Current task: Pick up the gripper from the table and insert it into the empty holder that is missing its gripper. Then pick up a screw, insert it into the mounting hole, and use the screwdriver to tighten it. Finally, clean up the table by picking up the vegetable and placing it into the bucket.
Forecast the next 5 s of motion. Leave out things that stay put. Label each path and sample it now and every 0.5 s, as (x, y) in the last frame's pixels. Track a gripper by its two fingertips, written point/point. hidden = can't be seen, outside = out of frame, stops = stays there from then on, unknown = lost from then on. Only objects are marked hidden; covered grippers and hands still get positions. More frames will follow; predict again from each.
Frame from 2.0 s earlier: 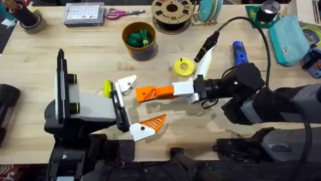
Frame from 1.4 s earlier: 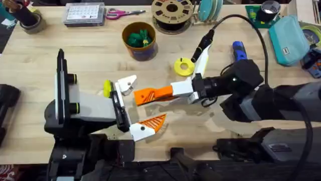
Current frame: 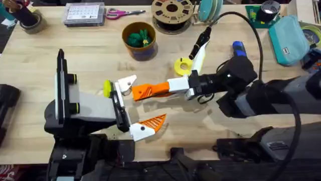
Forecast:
orange ribbed gripper finger: (146, 91) (145, 90) (145, 89) (145, 89) (143, 88) (140, 87) (139, 86) (137, 84) stops
right gripper: (151, 89)/(151, 94) (151, 88)/(151, 93) (151, 87)/(151, 92) (151, 86)/(151, 92) (148, 86)/(149, 92) (145, 85)/(146, 90) (142, 83)/(144, 88) (140, 81)/(141, 87) stops

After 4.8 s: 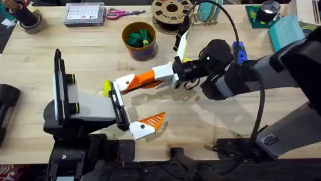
left gripper: (134, 74)/(165, 112) (134, 75)/(166, 112) (143, 79)/(166, 113) (151, 82)/(166, 114) (154, 84)/(166, 114) stops
right gripper: (138, 79)/(140, 85) (139, 79)/(140, 85) (138, 77)/(141, 86) (138, 76)/(141, 87) (147, 66)/(149, 79) (171, 32)/(173, 50) (197, 35)/(206, 44) (214, 40)/(220, 43) (222, 41)/(225, 43) (223, 51)/(227, 52) (220, 61)/(224, 62)

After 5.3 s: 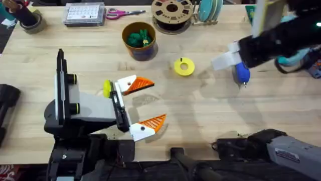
right gripper: (212, 66)/(217, 66) (196, 63)/(201, 63) (186, 61)/(191, 61) (181, 62)/(186, 61) (176, 62)/(182, 61) (174, 62)/(180, 61) (174, 63)/(180, 62) (176, 63)/(182, 61) stops

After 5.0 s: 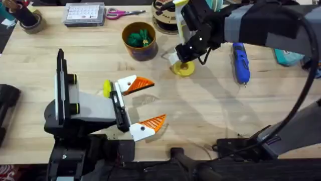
small black screw: hidden hidden hidden hidden (185, 40) (194, 25) hidden hidden hidden hidden hidden
right gripper: (177, 62)/(183, 60) (178, 62)/(183, 60) (179, 61)/(183, 60) (181, 61)/(183, 60) (184, 38)/(186, 38) (193, 20)/(196, 20) (193, 17)/(195, 17) (169, 23)/(172, 24) (148, 34)/(150, 34) (139, 43)/(139, 42) (132, 51)/(131, 49)

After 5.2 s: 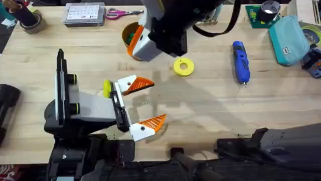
right gripper: (129, 55)/(128, 52) (129, 58)/(128, 55) (127, 65)/(125, 62) (123, 73)/(122, 70) (123, 75)/(122, 72) (123, 78)/(122, 75) (124, 81)/(123, 78) (124, 83)/(123, 81) (125, 85)/(123, 82) stops

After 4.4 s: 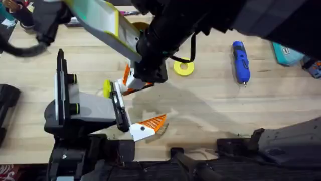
right gripper: (125, 85)/(124, 83) (126, 86)/(124, 83) (126, 86)/(124, 83) (126, 86)/(124, 84) (126, 87)/(124, 84) (126, 87)/(124, 85) (125, 88)/(124, 86) (126, 90)/(126, 77) (128, 93)/(129, 61) (145, 61)/(149, 28) (174, 71)/(179, 40)

